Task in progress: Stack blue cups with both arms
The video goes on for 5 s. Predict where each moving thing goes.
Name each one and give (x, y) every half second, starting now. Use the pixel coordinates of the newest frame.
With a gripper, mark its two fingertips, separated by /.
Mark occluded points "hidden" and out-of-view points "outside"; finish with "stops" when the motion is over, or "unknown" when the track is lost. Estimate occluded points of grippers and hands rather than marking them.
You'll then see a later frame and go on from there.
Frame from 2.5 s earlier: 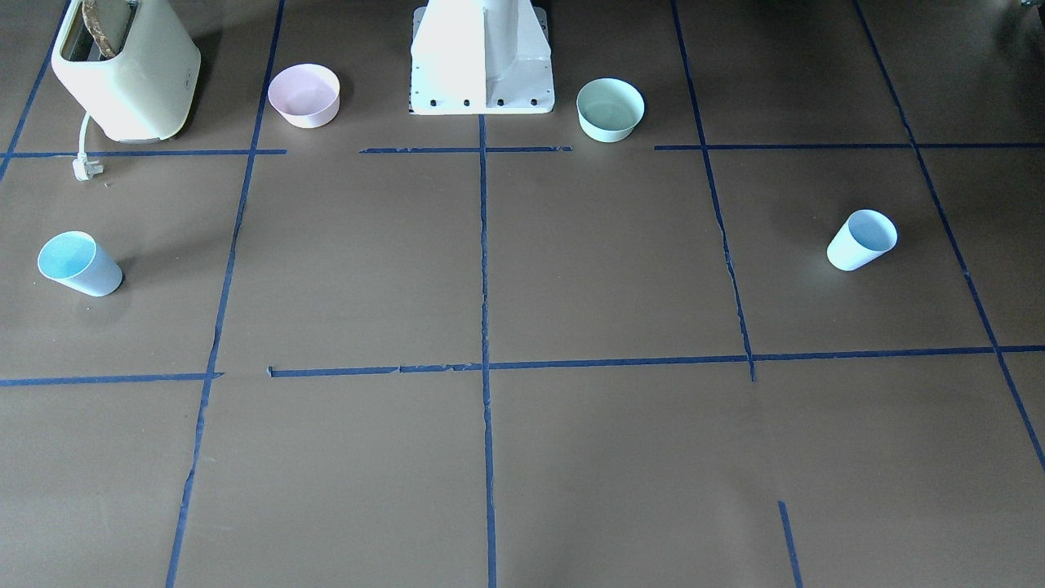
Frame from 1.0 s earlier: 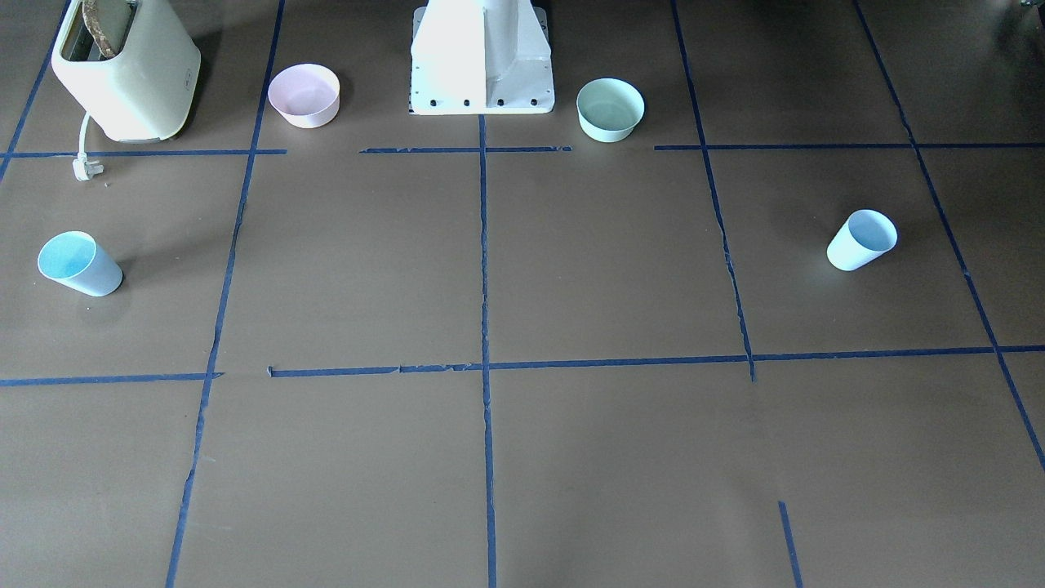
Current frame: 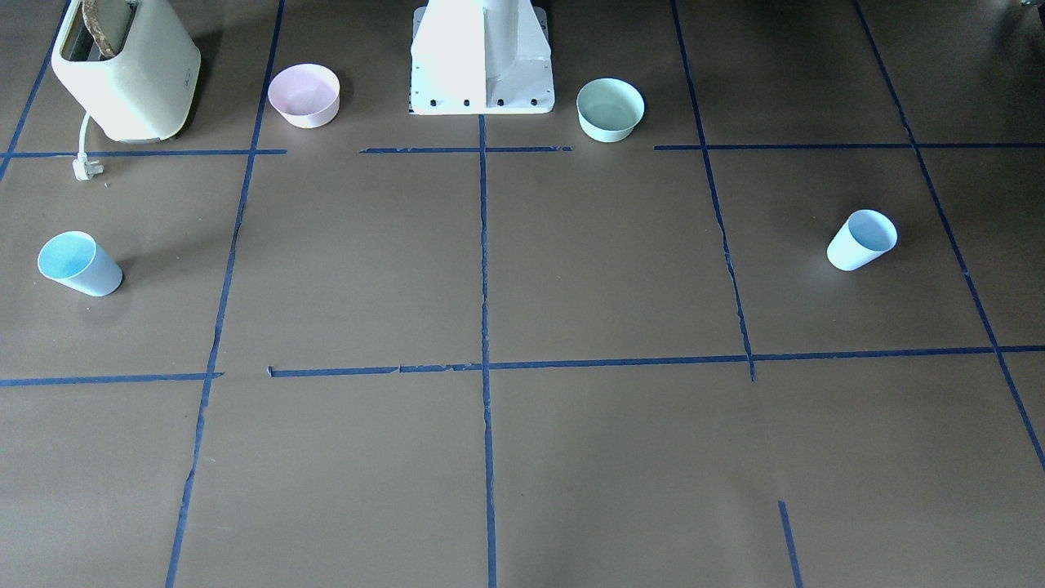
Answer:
light blue cup: (862, 240) (862, 240) (862, 240) (862, 240) (862, 240) (862, 240) (862, 240) (818, 220) (768, 202) (634, 216) (500, 230)
robot's left gripper: outside (996, 218)/(943, 219) (926, 236)/(878, 238) (913, 237)/(866, 239) (911, 231)/(866, 234) (890, 233)/(864, 234) (873, 230)/(871, 230) (854, 210)/(853, 210) (679, 188)/(678, 188) (529, 210)/(527, 210) (506, 225)/(504, 225)

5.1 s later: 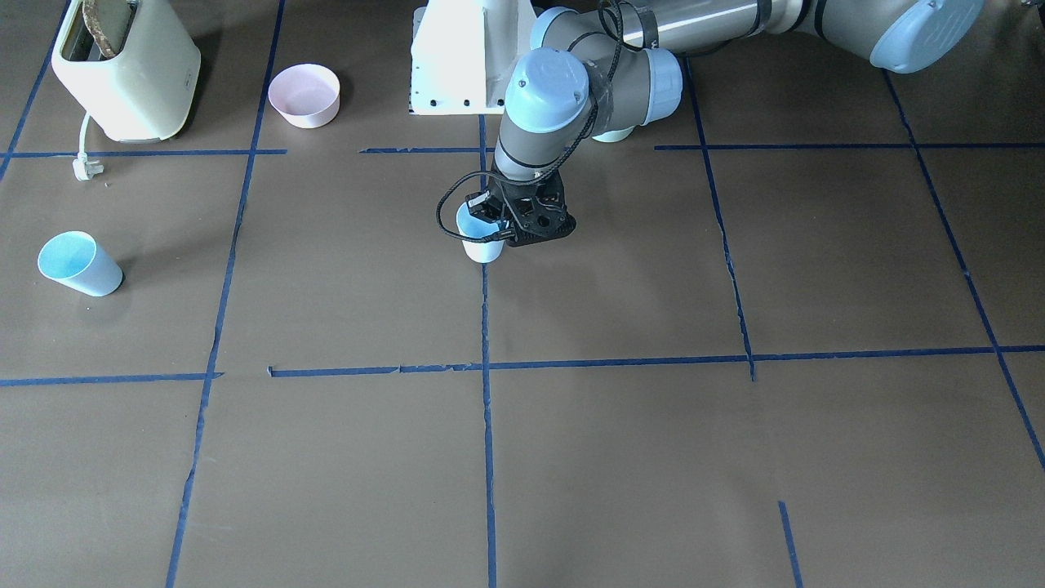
light blue cup: (80, 263) (80, 263) (80, 263) (80, 263) (80, 263) (80, 263) (80, 263) (81, 260) (82, 255) (106, 247) (204, 227)
robot's left gripper: (505, 225)/(503, 225) (512, 223)/(498, 225) (534, 213)/(481, 223) (578, 185)/(521, 194) (671, 135)/(610, 140) (759, 97)/(694, 100) (778, 92)/(713, 95) (780, 92)/(714, 96) (779, 92)/(714, 96) (788, 94)/(722, 99) (851, 117)/(782, 119)
robot's right gripper: outside outside outside outside outside (56, 252)/(1, 255) (79, 257)/(25, 259) (90, 261)/(39, 262) (80, 266)/(70, 266) (80, 253)/(78, 253) (136, 236)/(134, 236)

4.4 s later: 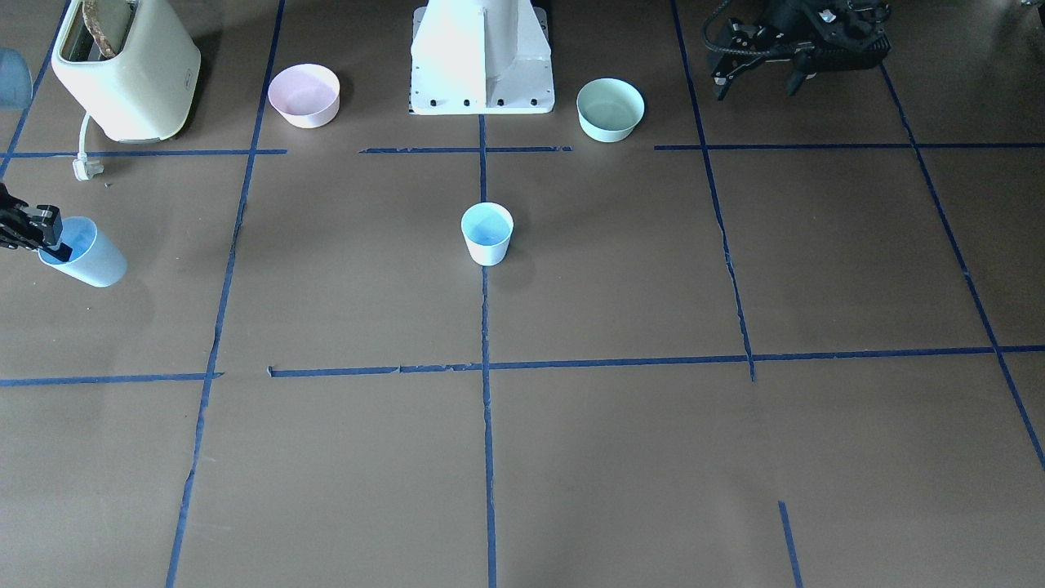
light blue cup: (83, 252) (181, 231) (278, 211) (376, 198) (474, 186) (486, 193) (488, 202) (488, 211) (487, 220) stops
robot's left gripper: (783, 93)/(718, 97) (832, 107)/(764, 110) (912, 161)/(841, 162) (1021, 223)/(948, 217) outside/(1003, 229) outside/(1005, 229) outside/(1007, 228) outside/(1008, 228) outside/(1012, 227) outside/(1016, 223) outside/(1030, 224)
robot's right gripper: (80, 258)/(78, 258) (112, 241)/(110, 241) (250, 220)/(248, 220) (398, 188)/(395, 188) (464, 188)/(462, 188) (472, 204)/(470, 204) (470, 204)/(468, 204) (485, 200)/(449, 201) (451, 194)/(389, 195) (304, 218)/(235, 225) (102, 237)/(24, 248)

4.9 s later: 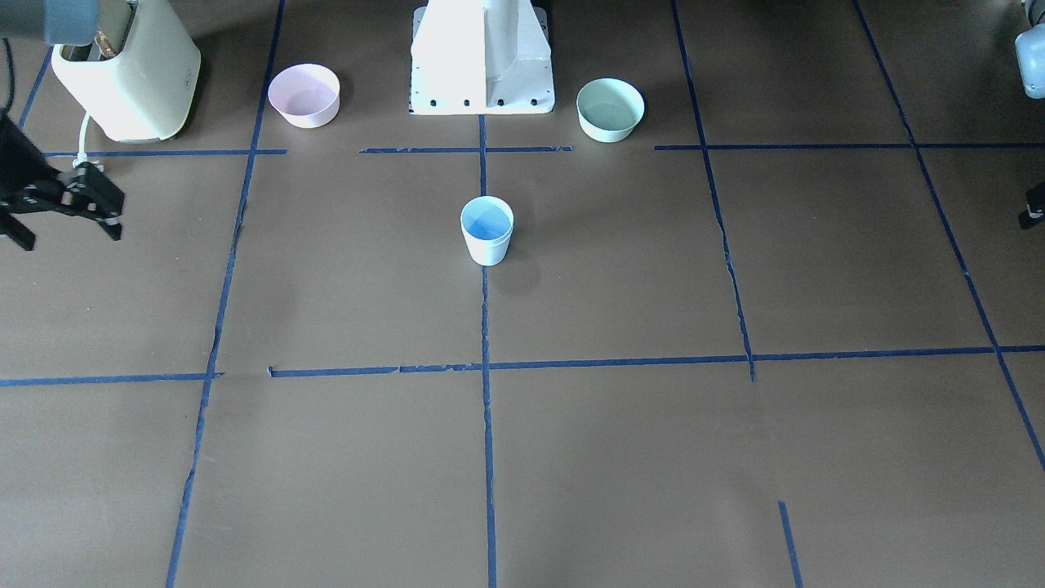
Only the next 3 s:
robot's left gripper: outside/(1024, 223) outside outside stops
robot's right gripper: (134, 236)/(57, 245) outside outside outside outside stops

